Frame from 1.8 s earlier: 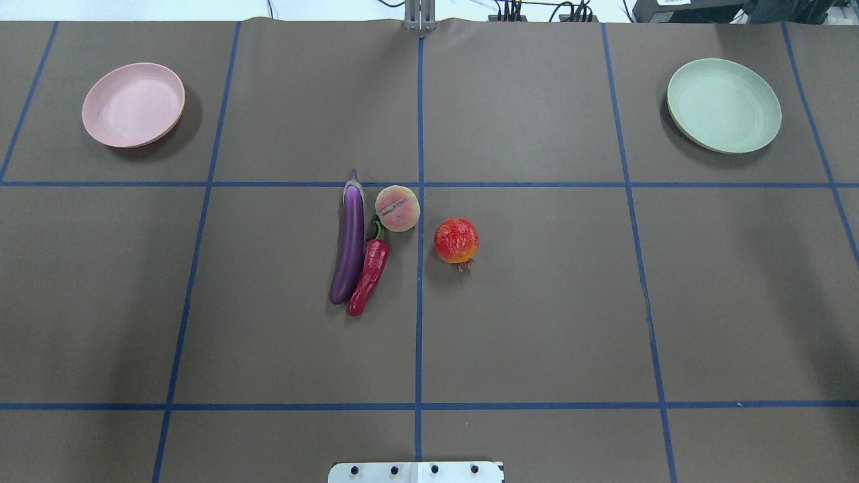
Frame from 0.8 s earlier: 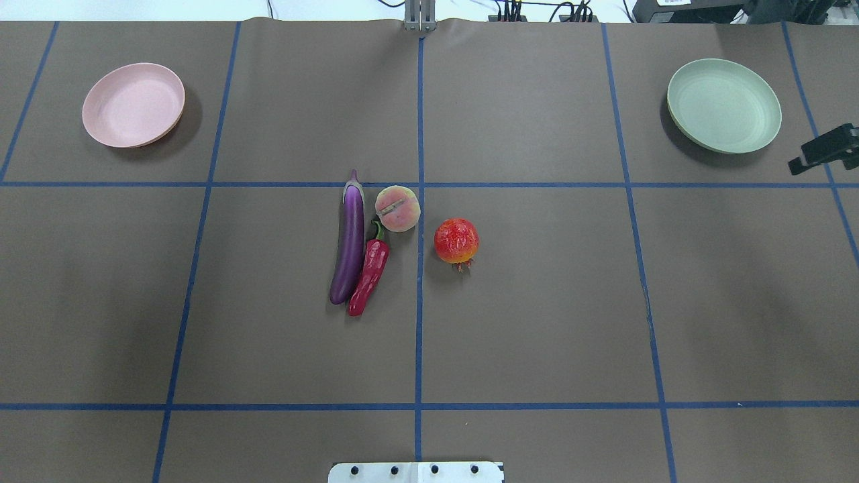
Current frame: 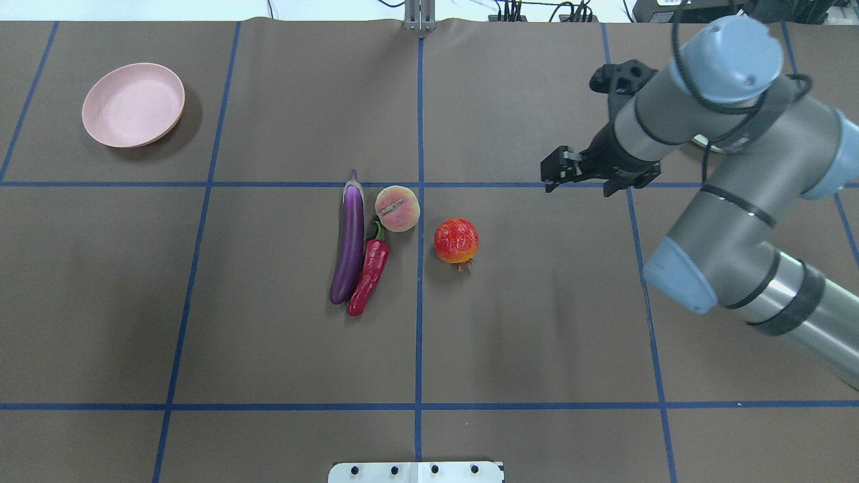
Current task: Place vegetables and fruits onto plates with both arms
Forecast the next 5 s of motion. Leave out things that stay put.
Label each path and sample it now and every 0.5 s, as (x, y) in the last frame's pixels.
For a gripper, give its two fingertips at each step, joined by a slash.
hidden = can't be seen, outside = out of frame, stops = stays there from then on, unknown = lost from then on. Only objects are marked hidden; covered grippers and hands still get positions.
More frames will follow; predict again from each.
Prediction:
red pomegranate: (456, 241) (456, 241) (456, 241) (458, 241) (469, 223) (483, 194) (556, 154) (664, 108) (731, 89) (751, 96) (756, 101)
robot's left gripper: outside outside outside outside outside outside outside outside/(40, 99) (142, 103)/(189, 103) (272, 139)/(322, 135) (375, 164)/(427, 157)
robot's right gripper: (551, 186)/(604, 190) (451, 209)/(504, 216) (432, 230)/(482, 236) (436, 241)/(485, 245) (440, 245)/(484, 247) (452, 217)/(493, 218) (524, 152)/(567, 150) (645, 118)/(687, 108) (715, 101)/(752, 90) (737, 109)/(770, 99) (740, 109)/(773, 98)

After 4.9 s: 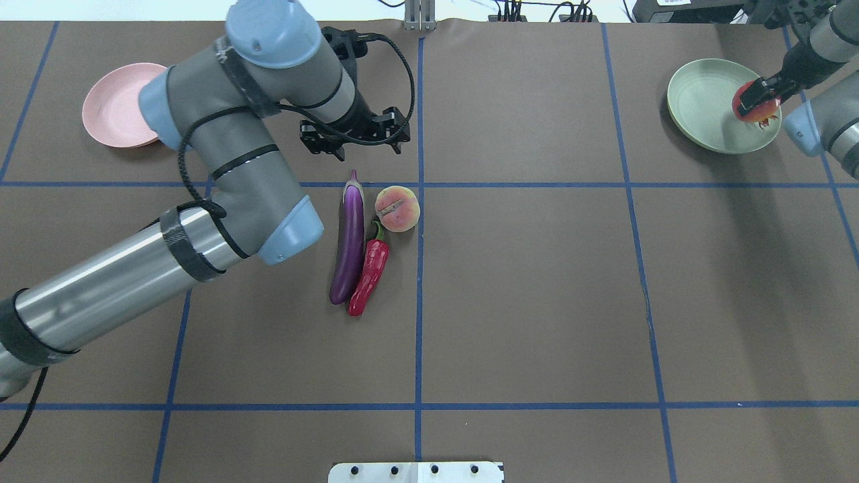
robot's left gripper: (350, 157)/(402, 151) (404, 186)/(455, 180) (388, 182)/(439, 179) (368, 181)/(418, 180) (370, 193)/(419, 193) (373, 192)/(423, 191) (347, 180)/(396, 181) (313, 193)/(361, 197) (316, 210)/(352, 212) (330, 231)/(367, 232) (335, 237)/(368, 238)
robot's right gripper: (741, 112)/(774, 101) (734, 101)/(774, 89) (730, 91)/(770, 80) stops

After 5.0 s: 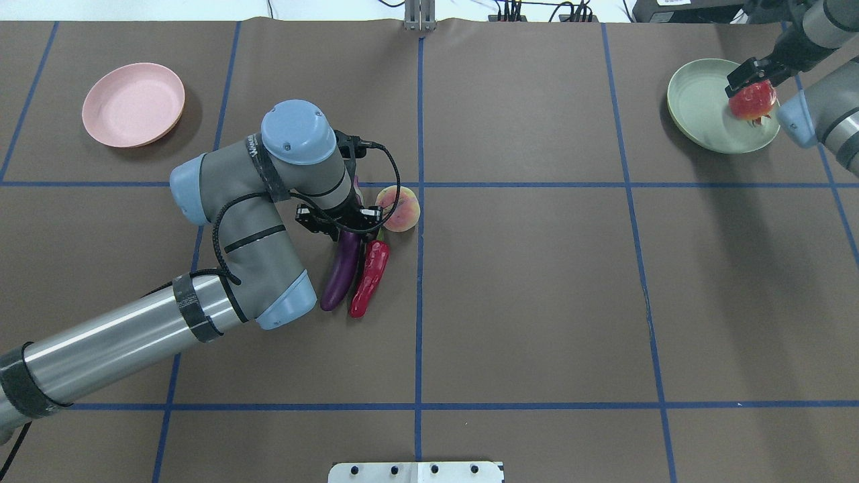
purple eggplant: (345, 246) (345, 246) (332, 213) (280, 155) (192, 111) (114, 89) (98, 89) (113, 96) (124, 101) stops
peach: (397, 208) (397, 208) (397, 208) (397, 208) (397, 208) (397, 208) (397, 208) (397, 208) (398, 207) (399, 205) (463, 145)
robot's left gripper: (336, 237)/(367, 239) (340, 239)/(361, 240) (338, 209)/(356, 209) (284, 145)/(302, 147) (196, 102)/(213, 107) (115, 83)/(131, 89) (98, 77)/(116, 83) (100, 64)/(144, 76) (105, 63)/(148, 74) (105, 63)/(148, 74) (113, 60)/(158, 68)
robot's right gripper: (729, 94)/(770, 83) (727, 95)/(768, 84) (722, 89)/(764, 80) (654, 87)/(696, 82) (556, 108)/(599, 105) (457, 126)/(505, 125) (381, 137)/(432, 137) (366, 185)/(415, 182) (378, 214)/(426, 210) (383, 214)/(421, 209) (420, 163)/(460, 158)

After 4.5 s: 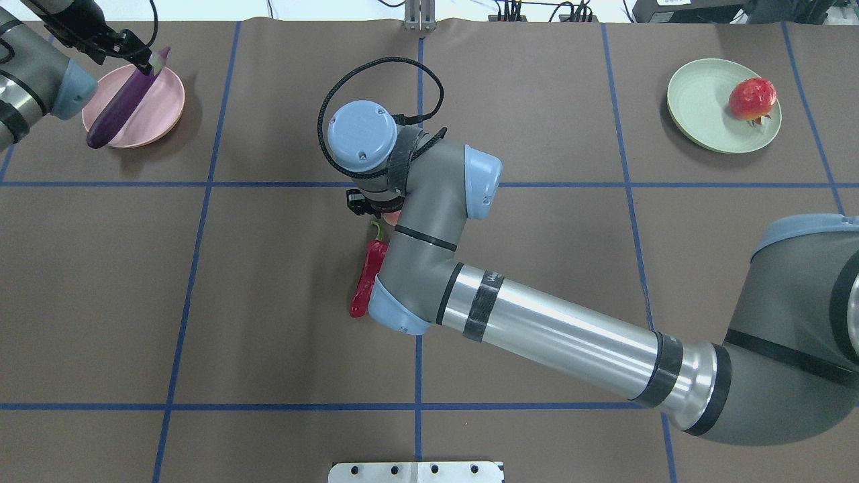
peach: (399, 205) (467, 141) (555, 82) (651, 66) (718, 76) (748, 106) (740, 129) (735, 131) stops
red chili pepper: (370, 272) (370, 272) (370, 272) (370, 272) (370, 272) (370, 272) (370, 272) (372, 273) (374, 264) (342, 209) (247, 121)
robot's left gripper: (105, 63)/(148, 74) (116, 61)/(161, 68) (204, 101)/(248, 99) (277, 153)/(323, 147) (318, 195)/(367, 190) (345, 237)/(395, 233) (357, 276)/(406, 275) (351, 282)/(396, 282) (372, 281)/(390, 281) (346, 225)/(361, 226) (243, 127)/(258, 130)
robot's right gripper: (383, 212)/(421, 208) (425, 158)/(465, 154) (535, 90)/(574, 82) (648, 72)/(683, 62) (726, 90)/(756, 79) (743, 102)/(779, 88) (740, 98)/(779, 84) (740, 97)/(779, 83) (739, 97)/(779, 82) (735, 92)/(775, 78) (716, 80)/(760, 71)

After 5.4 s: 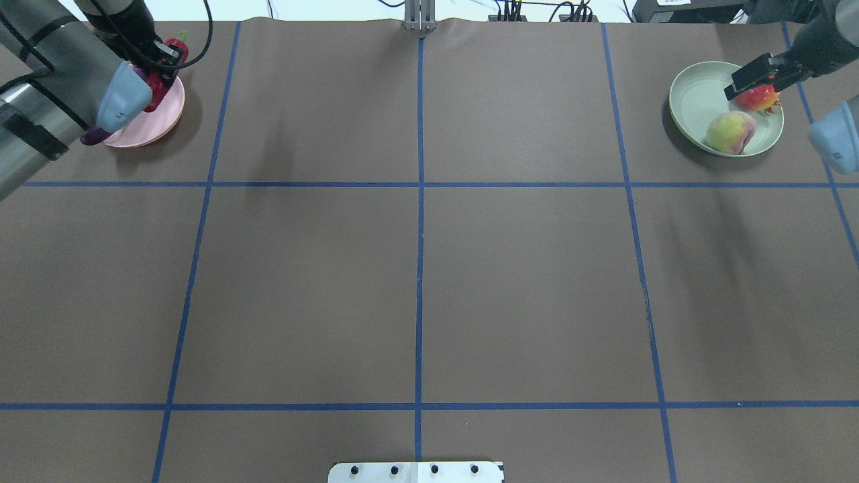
red chili pepper: (162, 74) (161, 104) stops
robot's left gripper: (160, 82)/(174, 87) (105, 71)/(133, 82) (87, 63)/(130, 78) outside/(45, 57) outside outside outside outside outside outside outside
robot's right gripper: (728, 96)/(773, 88) (790, 149)/(836, 141) (856, 186)/outside outside outside outside stops

